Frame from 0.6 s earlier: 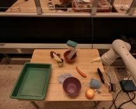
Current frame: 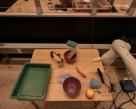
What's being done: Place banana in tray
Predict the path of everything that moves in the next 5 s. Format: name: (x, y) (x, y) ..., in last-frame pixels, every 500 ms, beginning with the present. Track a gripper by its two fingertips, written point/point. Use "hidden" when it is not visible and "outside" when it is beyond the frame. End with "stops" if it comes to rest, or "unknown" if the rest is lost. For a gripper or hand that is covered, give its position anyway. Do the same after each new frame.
robot's right gripper: (103, 71)/(91, 63) (103, 71)/(91, 63) (103, 71)/(91, 63) (102, 70)/(90, 62) (88, 63)/(76, 58) (74, 58)/(61, 56) (62, 54)/(48, 55) (60, 52)/(46, 52) (63, 55)/(50, 57) (64, 58)/(51, 61) (61, 55)/(49, 58)

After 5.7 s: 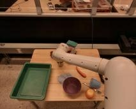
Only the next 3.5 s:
yellow banana: hidden (63, 54) (60, 55) (55, 56) (50, 58) (47, 62) (45, 67) (42, 72)
robot's right gripper: (56, 57)/(54, 57) (59, 52)/(59, 52) (61, 46)/(60, 46) (57, 48)/(56, 48) (51, 51)/(51, 51) (38, 54)/(37, 54) (32, 61)/(31, 62) (40, 66)/(36, 71)

